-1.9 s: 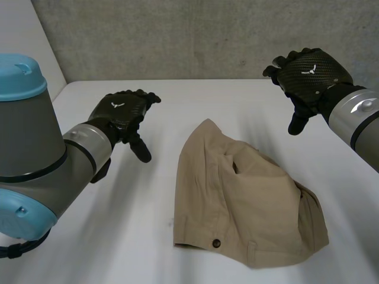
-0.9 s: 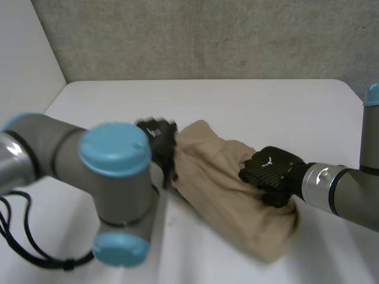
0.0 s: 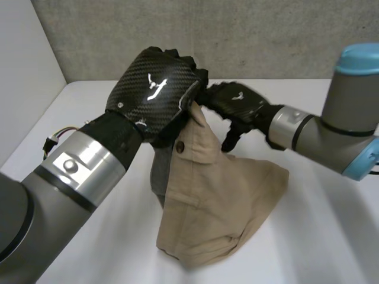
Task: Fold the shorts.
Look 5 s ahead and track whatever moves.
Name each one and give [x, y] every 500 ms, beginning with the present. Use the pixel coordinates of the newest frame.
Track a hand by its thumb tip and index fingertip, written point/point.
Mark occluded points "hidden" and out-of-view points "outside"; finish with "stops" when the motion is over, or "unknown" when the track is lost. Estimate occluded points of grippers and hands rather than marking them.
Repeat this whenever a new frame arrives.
tan shorts: [212, 188] [202, 160] [192, 132] [186, 114] [197, 137] [208, 160] [231, 156] [254, 152] [260, 149] [226, 144] [215, 157]
left robot hand: [189, 112]/[201, 98] [209, 124]/[227, 98] [228, 136]/[253, 98] [234, 146]/[263, 98] [185, 150]/[206, 99] [135, 155]/[150, 101] [148, 158]/[164, 108] [162, 161]/[178, 115] [169, 156]/[179, 132] [124, 118]/[128, 103] [113, 134]/[116, 112]
right robot hand: [225, 149]/[198, 99] [254, 146]/[232, 97] [283, 143]/[265, 95] [304, 145]/[291, 99] [290, 163]/[282, 126] [277, 182]/[272, 154] [271, 196]/[263, 162] [264, 210]/[253, 169] [270, 198]/[258, 172] [281, 145]/[268, 124] [282, 149]/[268, 127]

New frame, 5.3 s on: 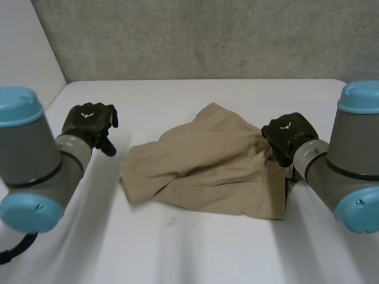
tan shorts: [213, 167] [213, 167] [212, 167] [206, 118] [200, 69] [194, 163] [198, 159] [200, 157] [202, 164] [202, 170] [200, 170]
left robot hand: [113, 153]/[116, 125] [132, 182]/[140, 152] [130, 186]/[137, 163] outside outside [92, 75]/[92, 58] [118, 76]/[119, 53] [136, 128]/[139, 97] [150, 192]/[156, 154] [160, 239]/[168, 195] [154, 221]/[163, 173]
right robot hand: [281, 161]/[266, 138] [281, 169]/[266, 146] [280, 183]/[265, 161] outside outside [285, 123]/[274, 105] [273, 113]/[266, 75] [276, 138]/[265, 101] [285, 172]/[266, 142] [290, 196]/[268, 171] [285, 177]/[267, 153]

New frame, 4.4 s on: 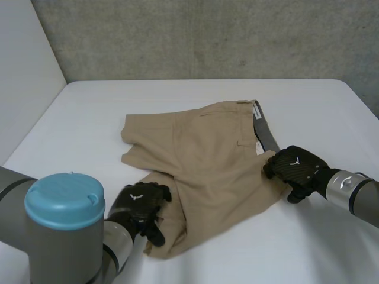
tan shorts: [203, 170] [200, 170] [198, 170] [197, 170] [197, 170] [195, 166] [190, 155] [194, 176] [197, 192] [195, 162] [187, 53]
left robot hand: [161, 243]/[169, 199] [155, 225]/[164, 178] [149, 206]/[159, 156] [167, 274]/[182, 225] [162, 263]/[173, 223] [152, 232]/[158, 212] [110, 150]/[114, 133] [114, 164]/[118, 150] [117, 176]/[120, 164] [116, 178]/[119, 167] outside
right robot hand: [291, 199]/[268, 175] [286, 180]/[267, 156] [281, 162]/[266, 138] [268, 164]/[255, 144] [268, 164]/[255, 144] [273, 162]/[260, 141] [287, 157]/[275, 136] [291, 171]/[278, 146] [292, 184]/[279, 158] [285, 192]/[274, 177] outside

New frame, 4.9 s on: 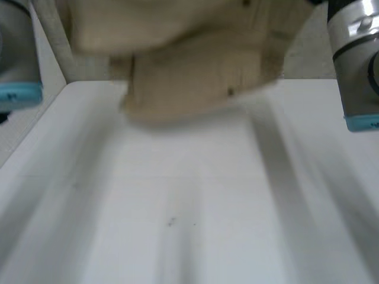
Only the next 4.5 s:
tan shorts: [187, 41] [188, 98] [190, 155] [194, 191] [198, 174] [198, 171] [198, 171] [195, 171] [196, 172] [203, 173]
left robot hand: outside outside outside [95, 172]/[98, 161] [122, 140]/[125, 128] [135, 127]/[142, 88] [138, 170]/[145, 126] [132, 190]/[137, 147] [123, 179]/[128, 132] [116, 163]/[122, 108]
right robot hand: outside outside outside [303, 201]/[280, 180] [278, 163]/[263, 142] [277, 134]/[268, 92] [281, 180]/[269, 144] [282, 199]/[272, 176] [252, 186]/[240, 168] [202, 171]/[183, 152]

